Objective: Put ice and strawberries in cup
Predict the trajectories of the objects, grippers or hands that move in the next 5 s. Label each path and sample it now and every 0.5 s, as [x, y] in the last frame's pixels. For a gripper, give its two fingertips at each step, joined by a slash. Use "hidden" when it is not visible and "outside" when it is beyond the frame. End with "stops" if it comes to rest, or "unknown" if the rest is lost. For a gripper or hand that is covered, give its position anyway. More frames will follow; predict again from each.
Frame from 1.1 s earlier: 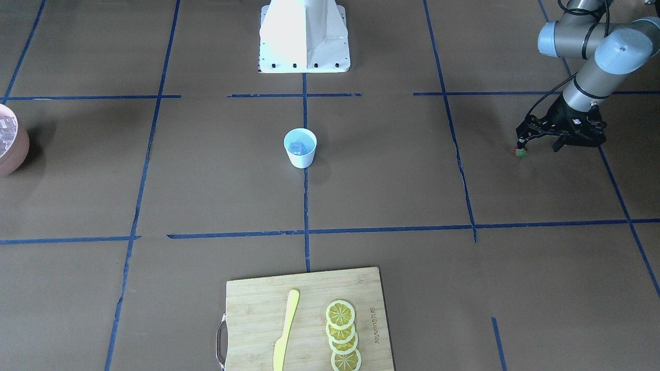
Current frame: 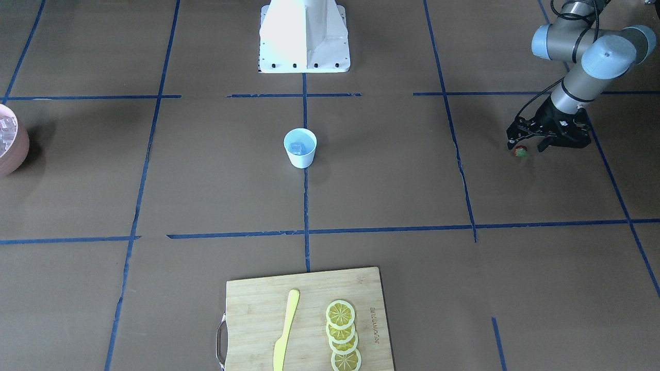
strawberry: [521, 153] [519, 149] [517, 145] [488, 137] [452, 127] [415, 118] hidden hidden hidden [305, 151] [305, 151]
robot's left gripper: [539, 150]/[509, 147] [527, 150]/[512, 148] [520, 145]/[510, 144] [508, 128]/[498, 127] [478, 123]/[466, 122] [422, 114]/[410, 114] [349, 119]/[336, 121] [311, 132]/[298, 133] [305, 132]/[292, 133] [316, 128]/[283, 133] [352, 125]/[315, 126]

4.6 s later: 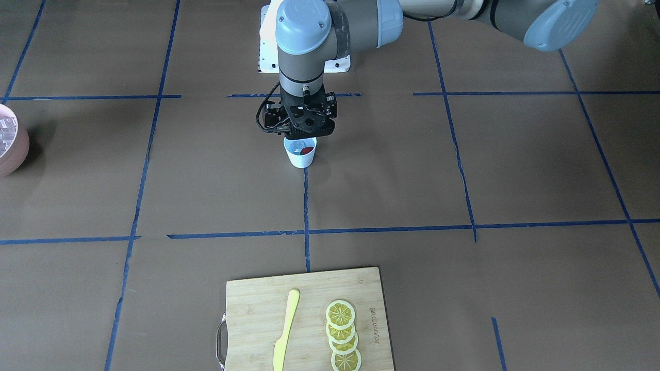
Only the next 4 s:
robot's left gripper: [319, 127]/[281, 132] [374, 124]/[337, 123] [499, 137]/[459, 127] [615, 138]/[574, 125] outside/[659, 126] outside outside stops

